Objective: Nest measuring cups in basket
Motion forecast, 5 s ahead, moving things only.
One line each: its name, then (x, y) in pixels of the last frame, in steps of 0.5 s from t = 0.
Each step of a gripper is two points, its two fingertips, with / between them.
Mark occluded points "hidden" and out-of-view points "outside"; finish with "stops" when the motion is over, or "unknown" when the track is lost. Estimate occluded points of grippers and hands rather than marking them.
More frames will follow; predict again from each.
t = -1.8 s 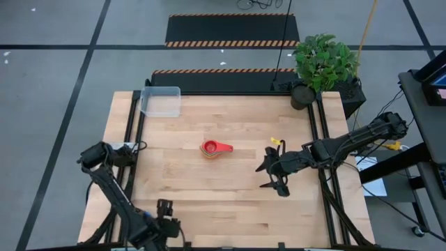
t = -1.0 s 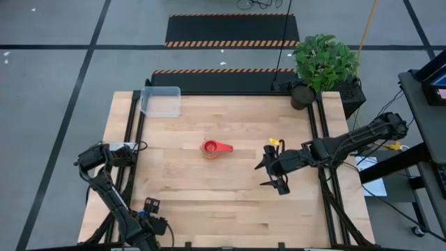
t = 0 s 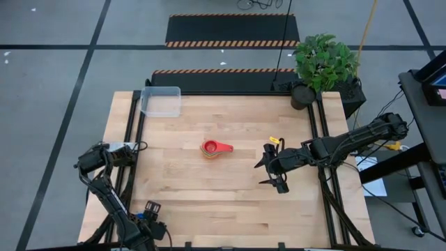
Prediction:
blue measuring cup: (145, 216) hidden hidden hidden (199, 194) (202, 196) (202, 200) (202, 201) (205, 202) (209, 181) (213, 161)
robot's left gripper: (152, 217)/(148, 225) (158, 213)/(156, 222) (175, 206)/(173, 215) (197, 197)/(196, 205) (205, 186)/(204, 195) (208, 190)/(208, 199) (208, 194)/(208, 204) (208, 195)/(208, 205) (208, 195)/(208, 206) (203, 190)/(204, 200) (191, 166)/(193, 177)
robot's right gripper: (259, 182)/(255, 167) (249, 174)/(246, 158) (238, 183)/(234, 168) (234, 181)/(232, 170) (238, 189)/(238, 183) (229, 191)/(228, 191) (216, 199)/(214, 202) (213, 201)/(212, 202) (211, 200)/(210, 200) (210, 194)/(210, 194) (216, 160)/(216, 160)

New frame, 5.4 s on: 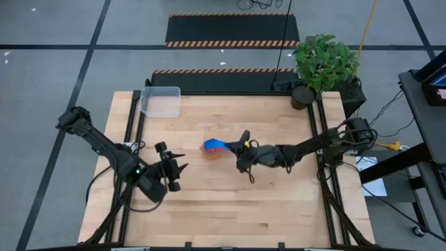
robot's left gripper: (185, 154)/(188, 163) (192, 159)/(192, 164) (192, 159)/(192, 164) (191, 157)/(192, 162) (186, 146)/(187, 151) (181, 128)/(183, 133) (181, 118)/(184, 123) stops
robot's right gripper: (224, 145)/(224, 145) (223, 142)/(223, 142) (222, 144)/(222, 144) (223, 146)/(222, 143) (227, 144)/(226, 137) (235, 143)/(235, 135) (232, 132)/(234, 125) (228, 147)/(229, 132) (225, 153)/(226, 138) (227, 156)/(226, 144) (226, 154)/(226, 147)

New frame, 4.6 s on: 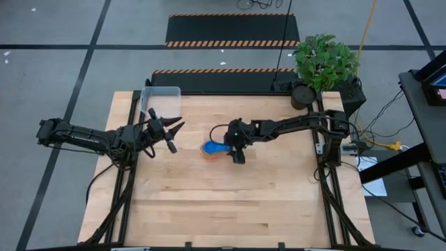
robot's left gripper: (182, 118)/(185, 122) (179, 114)/(182, 118) (177, 124)/(178, 128) (178, 130)/(178, 130) (181, 139)/(181, 139) (179, 144)/(179, 144) (175, 145)/(175, 145) (173, 144)/(173, 145) (173, 149)/(173, 149) (174, 152)/(174, 153) (175, 153)/(175, 153)
robot's right gripper: (226, 155)/(226, 145) (225, 154)/(225, 147) (230, 149)/(229, 137) (252, 144)/(252, 143) (267, 144)/(267, 143) (269, 146)/(269, 146) (272, 144)/(272, 144) (277, 145)/(277, 145) (279, 144)/(279, 144) (279, 147)/(279, 147) (279, 148)/(279, 148)

